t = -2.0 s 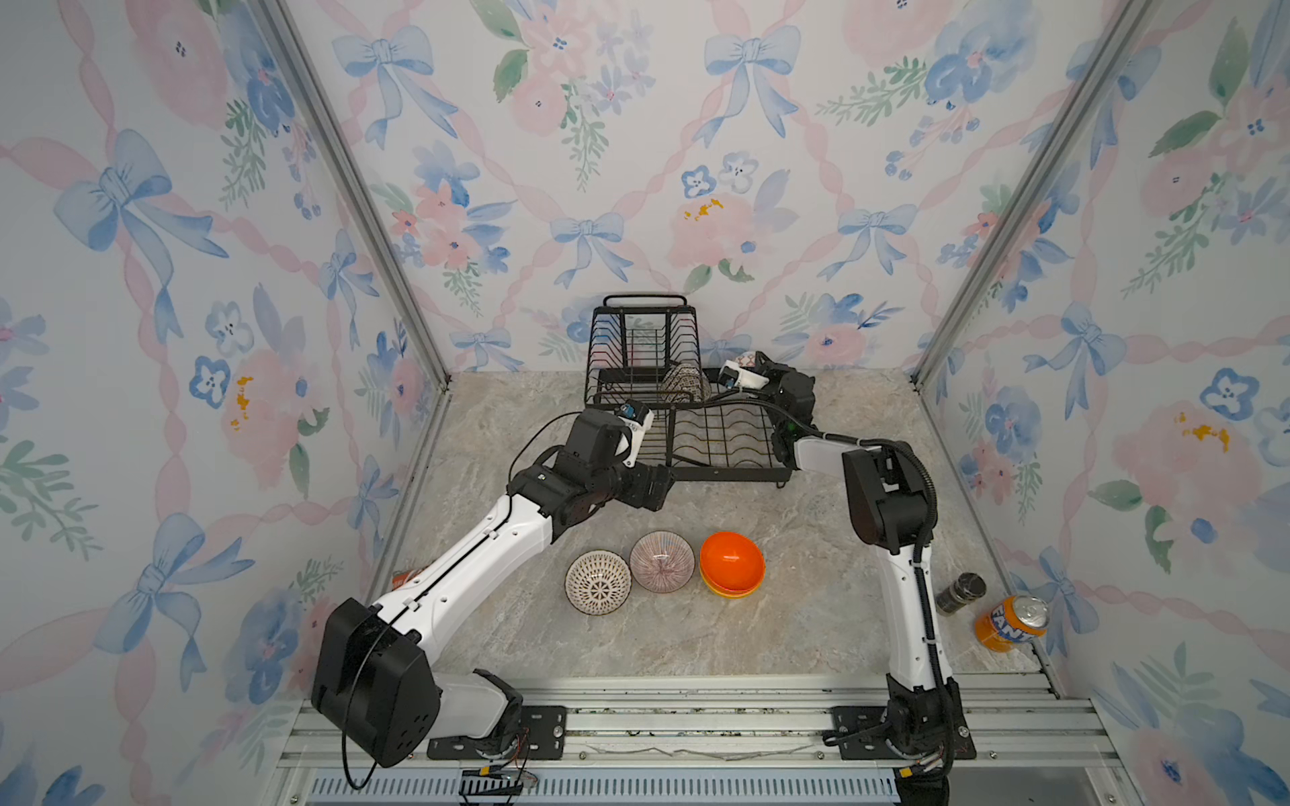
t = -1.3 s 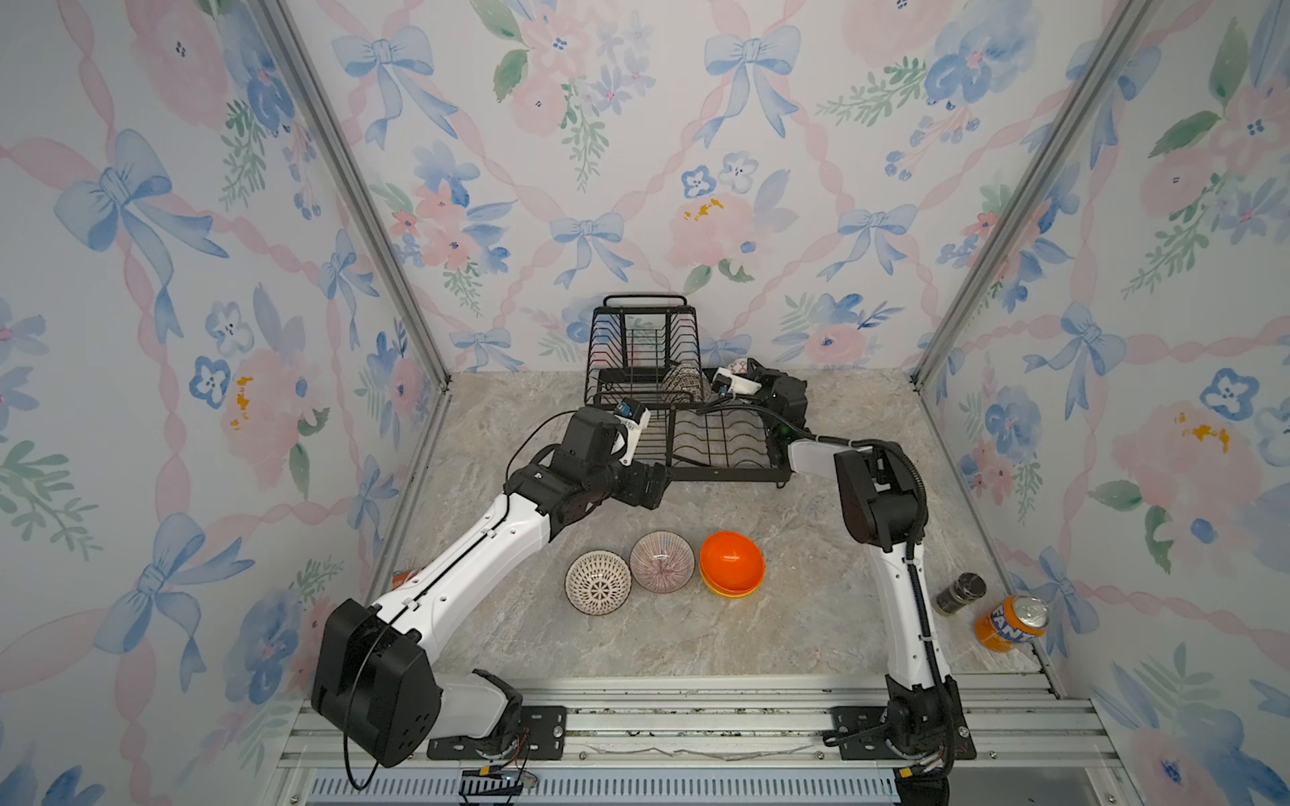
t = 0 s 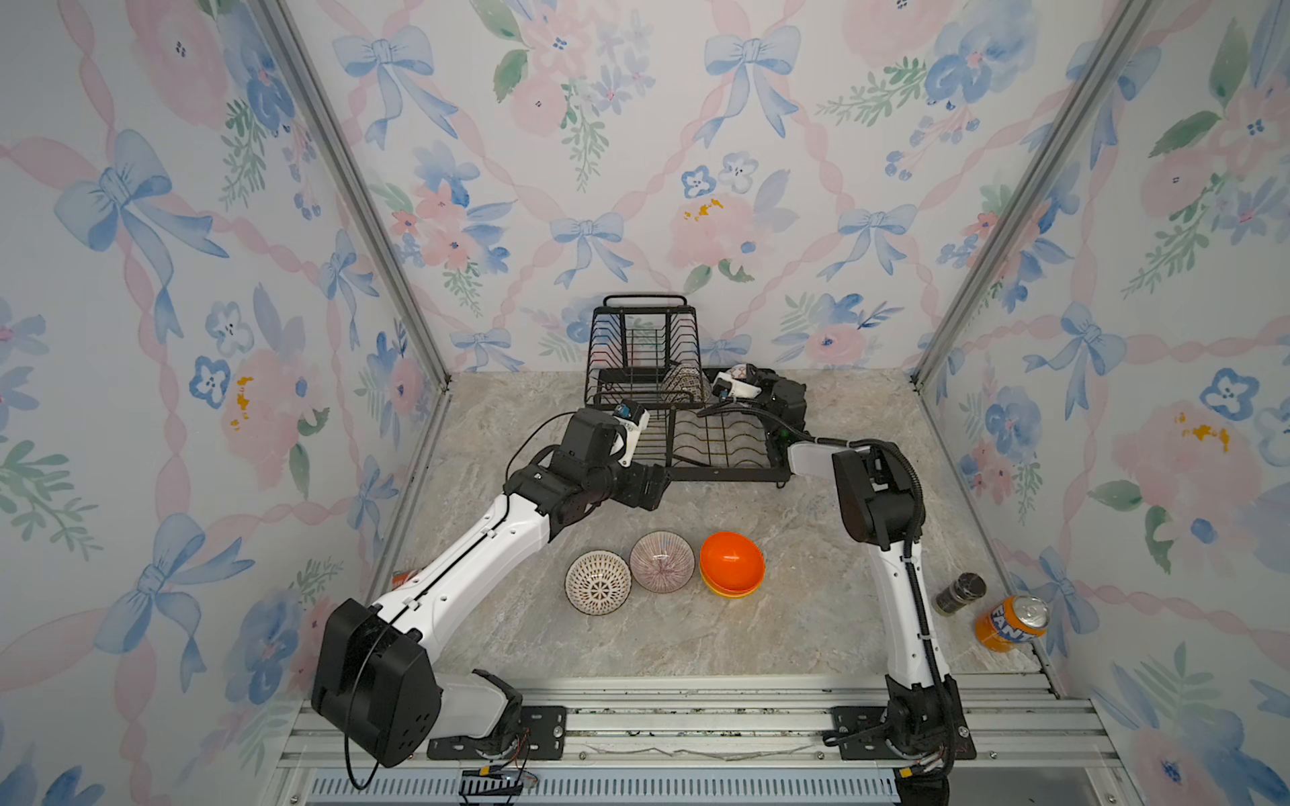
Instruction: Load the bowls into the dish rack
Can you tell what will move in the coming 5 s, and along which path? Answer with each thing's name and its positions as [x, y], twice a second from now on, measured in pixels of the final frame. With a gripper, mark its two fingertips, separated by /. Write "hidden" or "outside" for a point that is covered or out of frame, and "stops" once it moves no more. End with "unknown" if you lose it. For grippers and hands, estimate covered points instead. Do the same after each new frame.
robot's left gripper: [624, 462]/[670, 479] [623, 464]/[670, 481] [622, 468]/[668, 485] [614, 479]/[661, 496] [615, 486]/[663, 504] [649, 511]/[696, 534] [681, 532]/[724, 555] [702, 541]/[729, 556] [698, 546]/[710, 553] [703, 549]/[704, 550] [705, 535]/[706, 535]
robot's right gripper: [746, 368]/[748, 365] [745, 370]/[749, 363] [747, 368]/[756, 355] [753, 376]/[781, 342] [763, 383]/[813, 360] [757, 443]/[806, 428] [753, 467]/[801, 455] [750, 473]/[798, 461] stops

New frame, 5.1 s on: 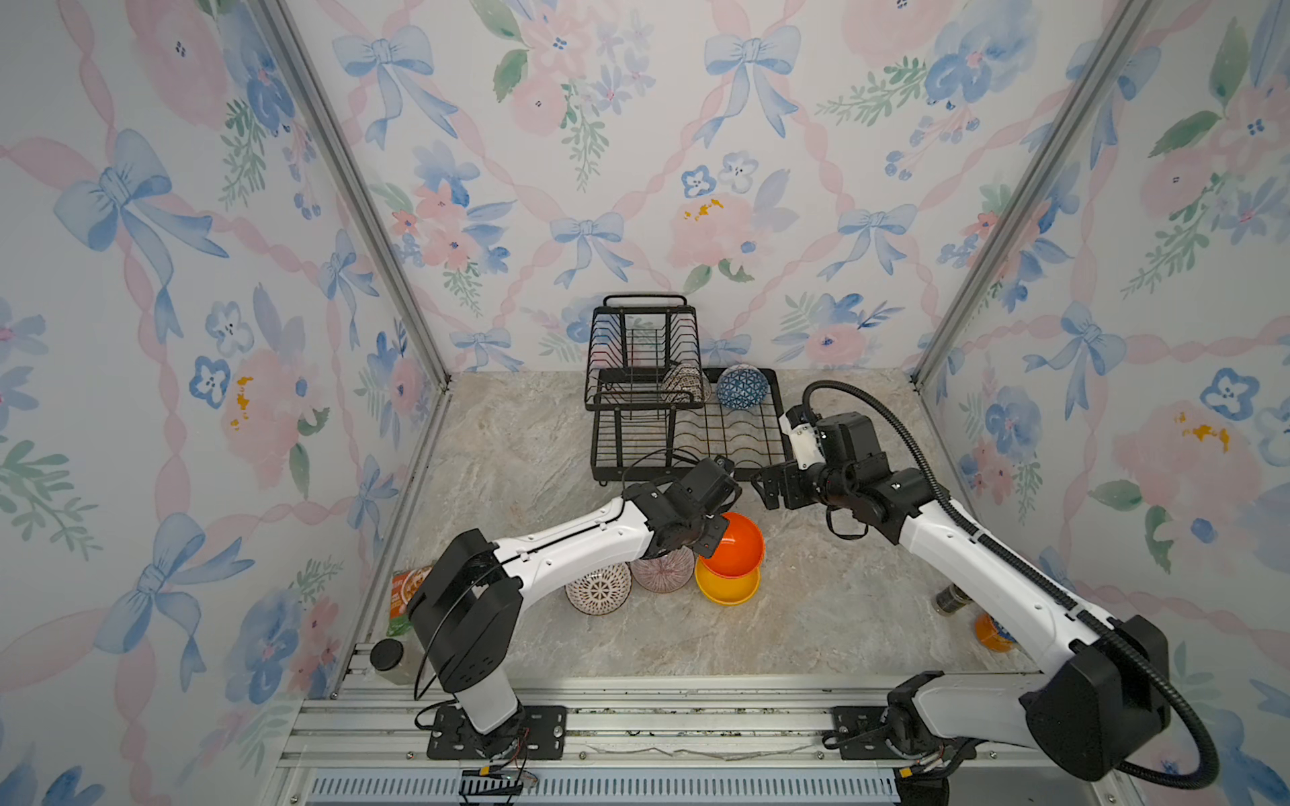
orange bowl: [732, 544] [723, 500] [717, 489] [716, 482] [719, 486] [719, 489] [734, 478] [732, 450] [734, 430] [731, 425] [725, 420]
robot's left gripper: [704, 525]/[706, 526] [693, 481]/[694, 482] [683, 473]/[685, 474] [686, 466]/[688, 467] [688, 469]/[690, 469] [674, 476]/[696, 484] [618, 473]/[670, 488] [615, 480]/[666, 496] [619, 468]/[667, 484] [610, 460]/[658, 476] [608, 462]/[656, 477]
robot's right gripper: [754, 479]/[800, 468] [745, 480]/[788, 470] [724, 481]/[765, 470] [719, 480]/[749, 473] [729, 480]/[733, 479] [732, 480]/[737, 479] [750, 457]/[755, 453] [746, 433]/[750, 428] [743, 408]/[746, 403] stops

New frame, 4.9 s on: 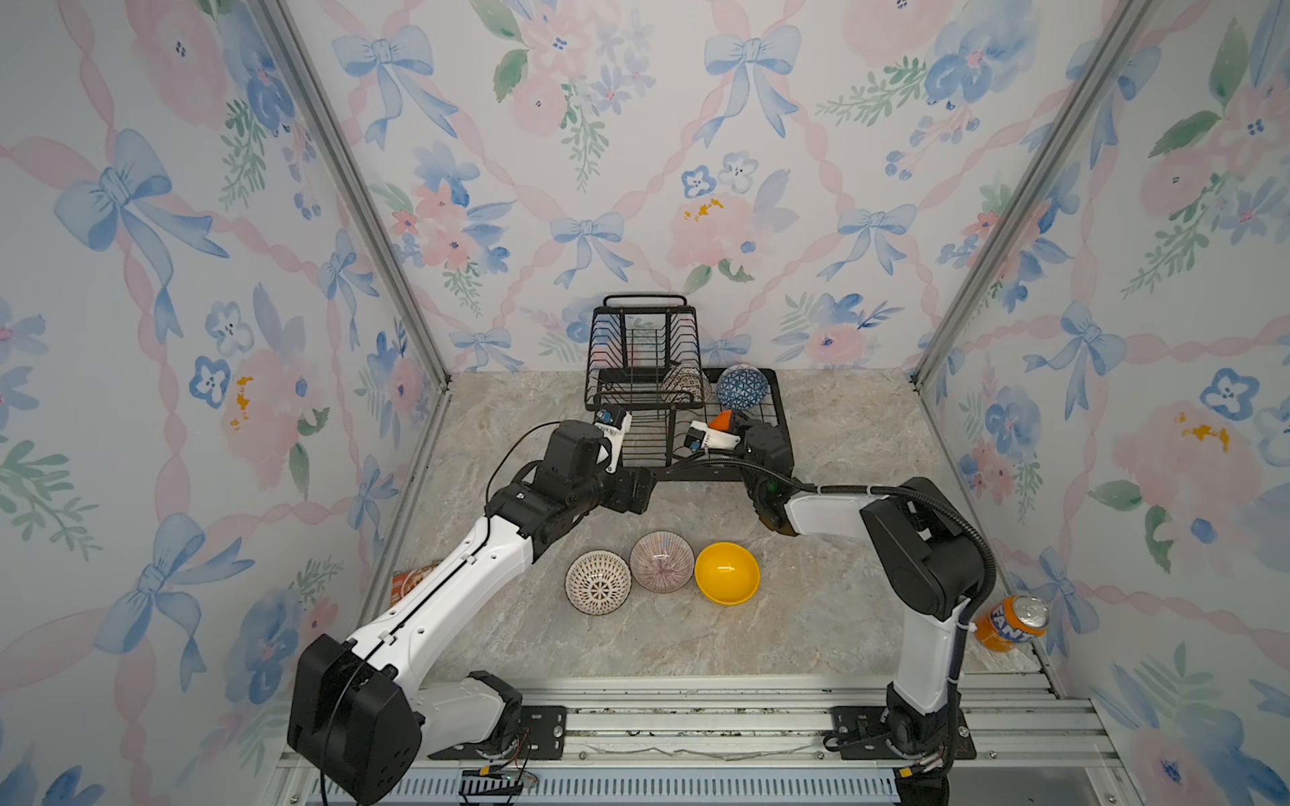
orange bowl: [726, 425] [724, 407] [716, 398] [709, 394] [703, 391] [698, 392] [696, 395] [693, 400] stops
robot's right gripper: [736, 415]/[738, 410] [736, 391]/[738, 387] [724, 385]/[726, 380] [715, 385]/[717, 380] [708, 383]/[710, 378] [701, 382]/[703, 378] [698, 382]/[700, 378] [694, 387]/[696, 382] [691, 394]/[693, 390] stops

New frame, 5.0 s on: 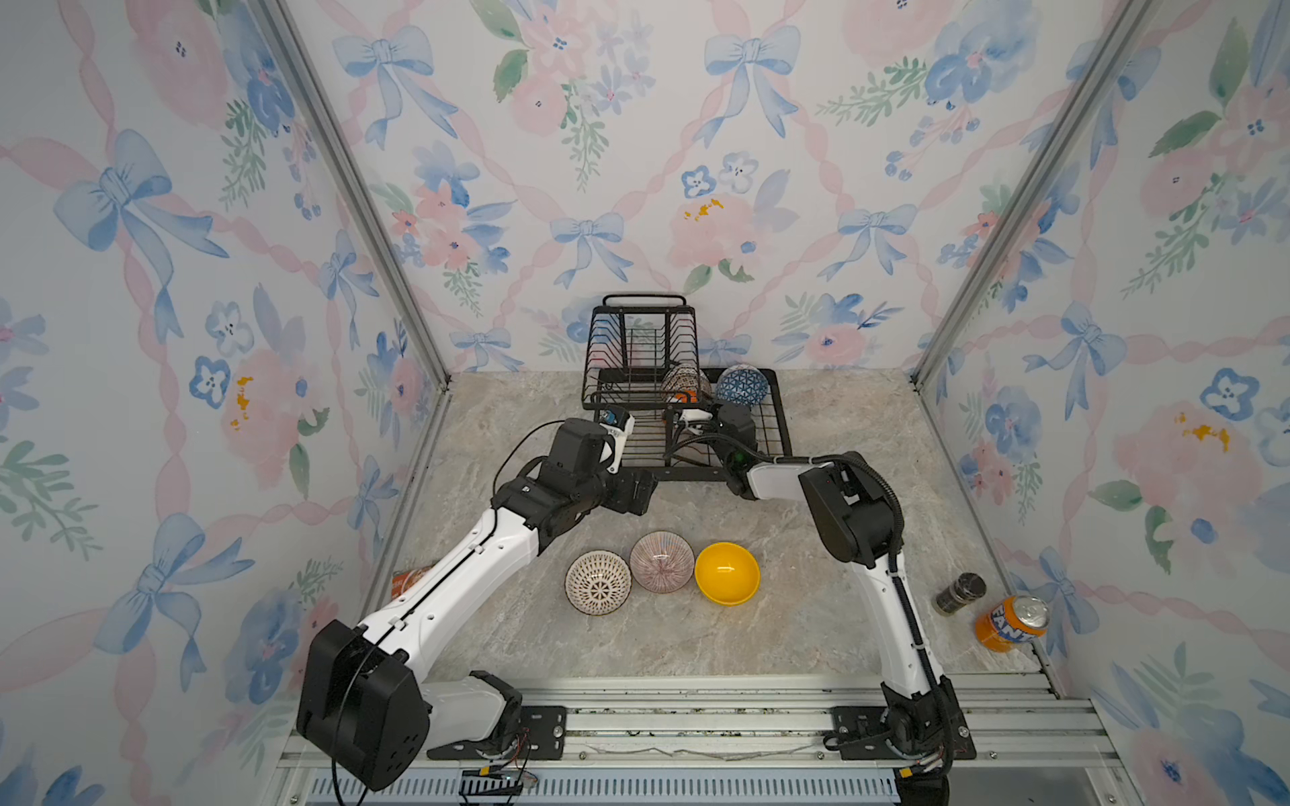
white patterned bowl: [599, 582] [599, 582] [599, 582] [599, 582] [599, 582] [599, 582] [599, 582] [599, 582] [604, 571] [601, 565] [604, 537]
robot's left gripper: [608, 466]/[656, 481] [607, 467]/[655, 482] [606, 469]/[654, 485] [599, 470]/[647, 484] [581, 492]/[630, 499] [562, 542]/[612, 541] [553, 565]/[595, 561] [565, 570]/[586, 569] [576, 574]/[581, 573] [574, 566]/[576, 566] [575, 534]/[577, 534]
robot's right gripper: [693, 401]/[699, 391] [696, 405]/[708, 386] [706, 419]/[728, 384] [733, 411]/[765, 378] [759, 407]/[806, 383] [755, 430]/[802, 414] stops

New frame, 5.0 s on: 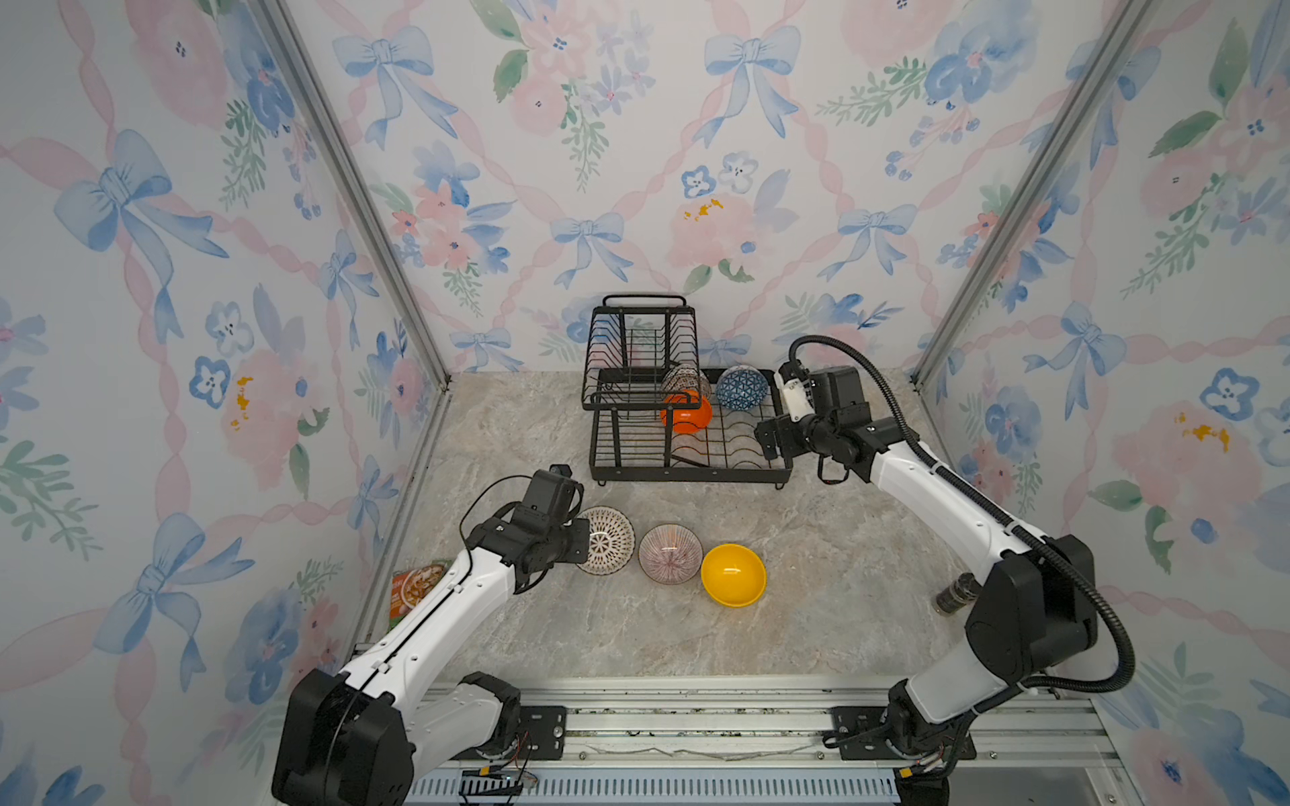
white patterned bowl: [601, 540] [644, 495] [694, 470] [717, 462] [721, 460] [723, 461] [725, 463] [730, 463] [745, 444] [744, 428] [742, 413]
robot's left gripper: [573, 538]/[576, 538] [616, 478]/[618, 478] [669, 456]/[670, 457] [694, 445]/[696, 446] [697, 443]/[699, 444] [700, 446]/[702, 447] [702, 445]/[704, 446] [678, 434]/[719, 454] [650, 441]/[699, 462] [637, 446]/[686, 465] [629, 447]/[677, 465]
robot's right gripper: [758, 433]/[803, 418] [752, 430]/[797, 415] [737, 434]/[779, 413] [721, 447]/[762, 428] [730, 448]/[753, 439] [730, 451]/[741, 446] [734, 452]/[741, 449] [740, 452]/[747, 449] [758, 425]/[765, 421] [758, 403]/[764, 398] [753, 398]/[758, 393]

